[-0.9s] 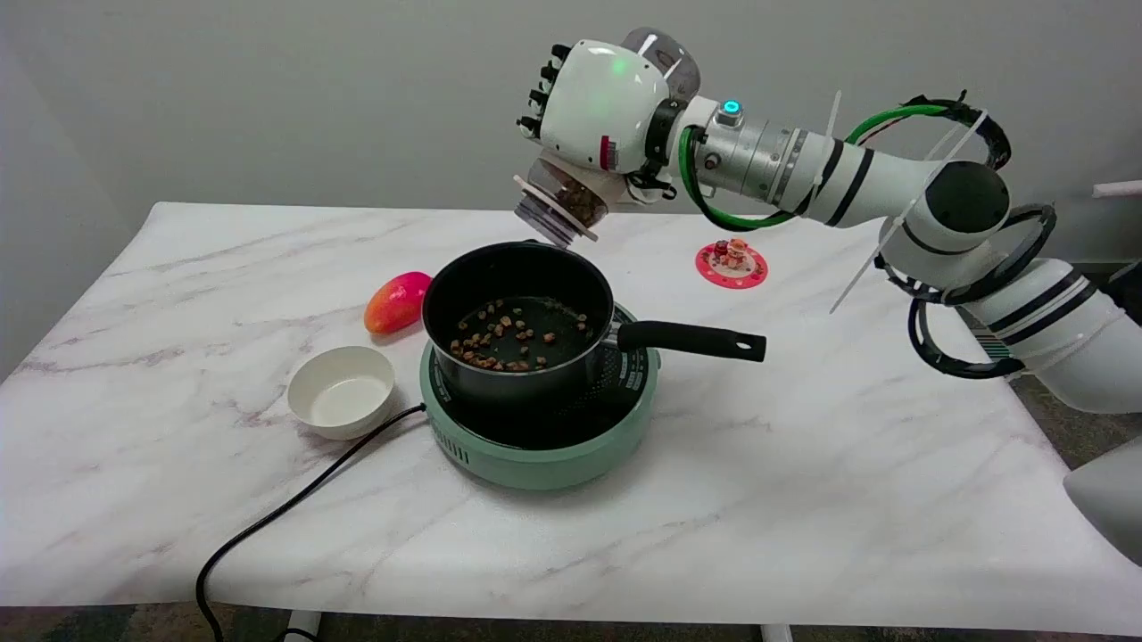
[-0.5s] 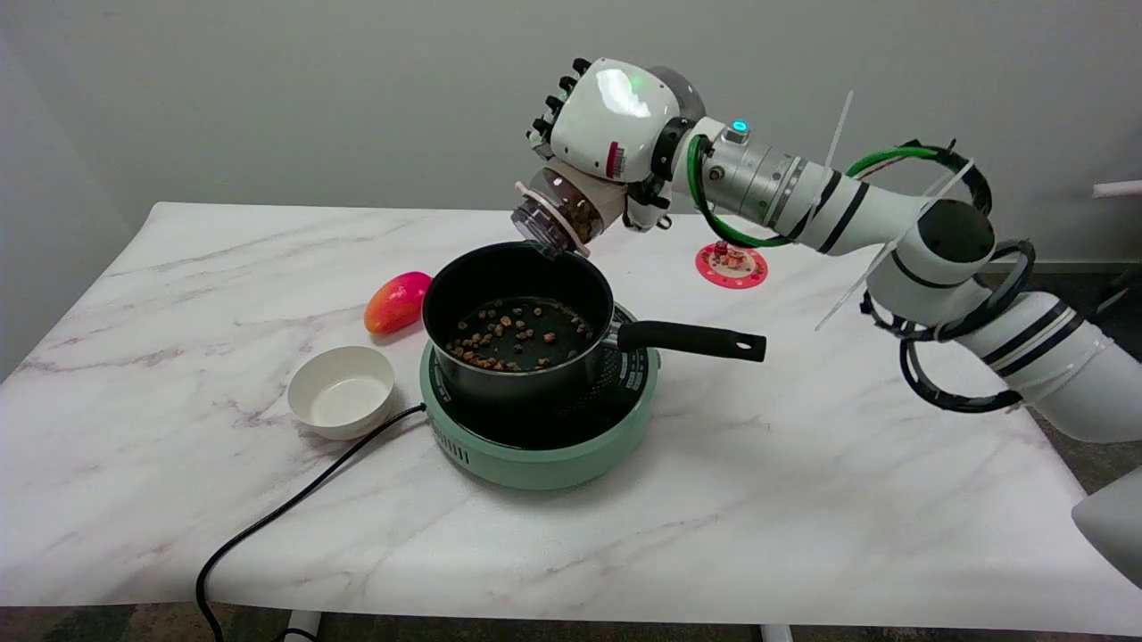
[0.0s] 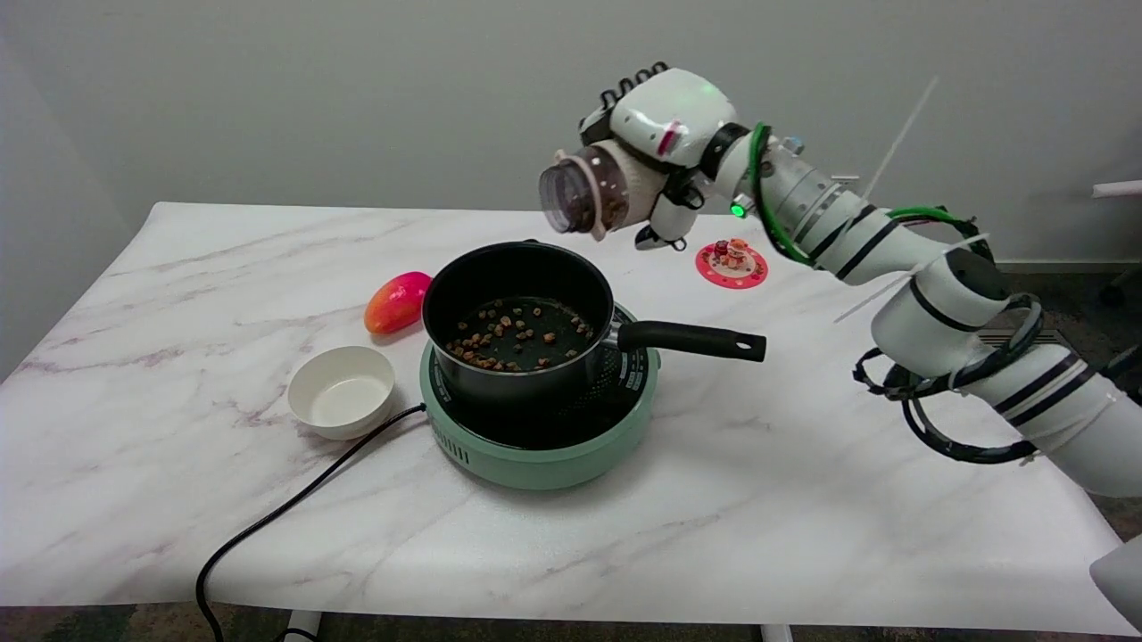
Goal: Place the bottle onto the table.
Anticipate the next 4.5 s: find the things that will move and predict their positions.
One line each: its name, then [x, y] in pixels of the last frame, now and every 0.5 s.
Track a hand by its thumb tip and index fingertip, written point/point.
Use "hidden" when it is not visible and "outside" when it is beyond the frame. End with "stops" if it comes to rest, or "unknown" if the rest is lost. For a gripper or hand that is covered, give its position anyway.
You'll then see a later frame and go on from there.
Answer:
clear bottle with beige sleeve: [630, 178] [758, 160] [864, 193] [880, 212] [854, 237] [830, 262] [822, 278] [823, 284] [826, 291] [833, 296]
white five-fingered robot hand: [641, 241]/[591, 143] [728, 227]/[730, 124] [809, 243]/[853, 154] [822, 241]/[876, 182] [799, 257]/[858, 208] [778, 278]/[839, 234] [768, 296]/[829, 249] [767, 300]/[830, 251] [782, 312]/[826, 246] [790, 328]/[821, 237]

